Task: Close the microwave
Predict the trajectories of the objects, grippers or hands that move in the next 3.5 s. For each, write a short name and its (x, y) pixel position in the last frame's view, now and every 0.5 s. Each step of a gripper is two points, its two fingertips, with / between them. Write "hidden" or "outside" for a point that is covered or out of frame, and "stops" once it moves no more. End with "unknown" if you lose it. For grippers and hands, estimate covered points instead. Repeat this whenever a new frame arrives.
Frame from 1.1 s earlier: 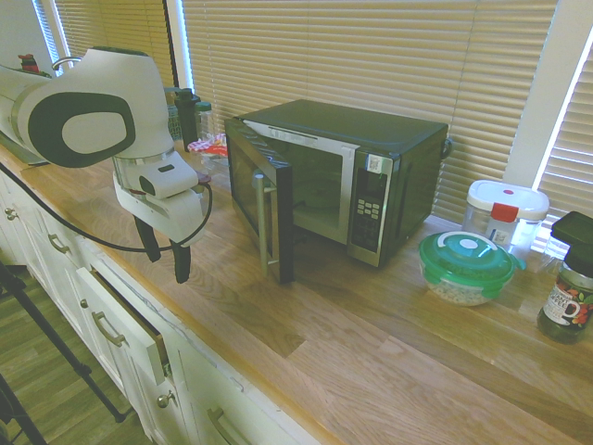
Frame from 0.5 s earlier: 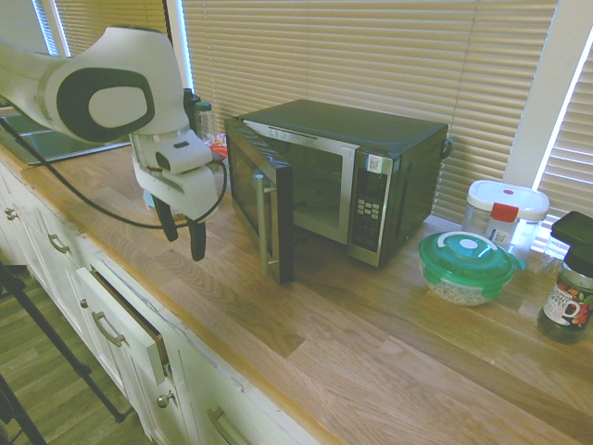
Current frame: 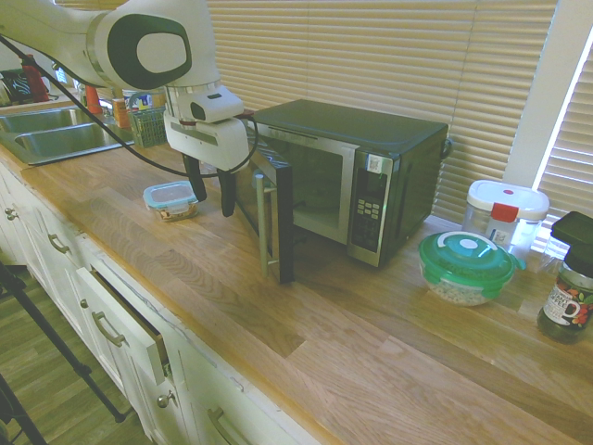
microwave door: (258, 195) (262, 194) (270, 194) (284, 188) stops
robot gripper: (201, 200)/(228, 216) (226, 193)/(254, 209) (250, 184)/(278, 199) (274, 179)/(302, 193) (281, 175)/(310, 188) stops

